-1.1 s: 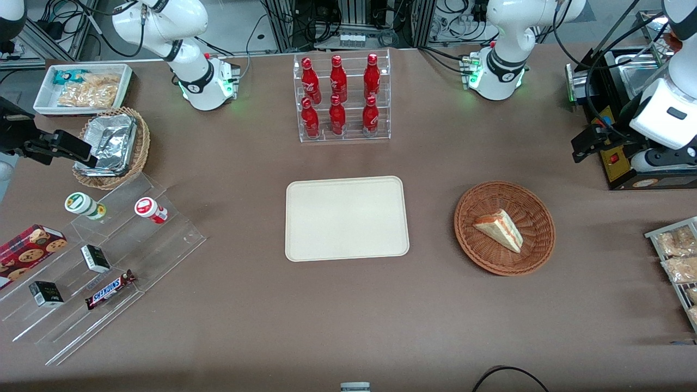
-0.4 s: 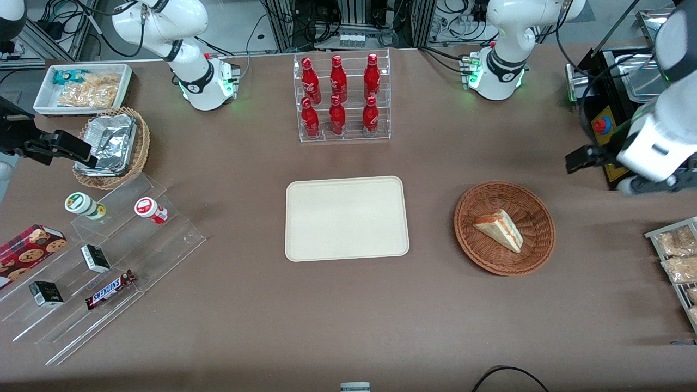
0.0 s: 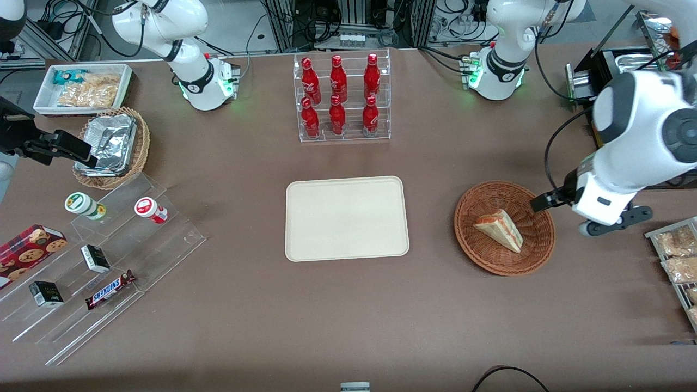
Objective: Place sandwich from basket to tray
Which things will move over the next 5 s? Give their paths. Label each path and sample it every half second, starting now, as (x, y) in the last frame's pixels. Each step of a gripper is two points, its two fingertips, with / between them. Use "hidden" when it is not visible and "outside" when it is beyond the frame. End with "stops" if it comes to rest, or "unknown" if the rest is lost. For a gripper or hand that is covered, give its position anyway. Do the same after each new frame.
wedge sandwich: (500, 230) (500, 230) (500, 230) (500, 230) (500, 230) (501, 232) (484, 231) (455, 227) (410, 220) (374, 215) (353, 214)
gripper: (535, 208)/(570, 196) (510, 220)/(534, 200) (502, 228)/(520, 205) (496, 232)/(512, 209) (492, 231)/(507, 209) (495, 227)/(501, 219) (489, 227)/(493, 222) (452, 215)/(458, 211) (398, 200)/(405, 197) (366, 195)/(370, 194) (348, 198)/(352, 197)

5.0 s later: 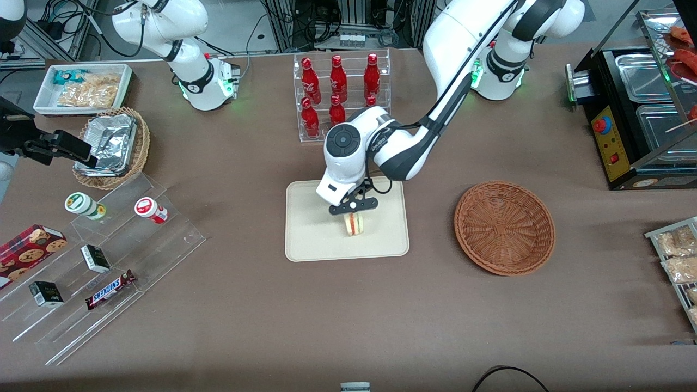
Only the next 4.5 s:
gripper: (348, 198)/(353, 197) (348, 199)/(352, 198) (337, 204)/(356, 202) (363, 199)/(395, 190) (448, 185)/(483, 170) (532, 142)/(573, 128) (575, 130)/(619, 121) (569, 136)/(615, 128) (575, 145)/(621, 137) (589, 156)/(635, 146)

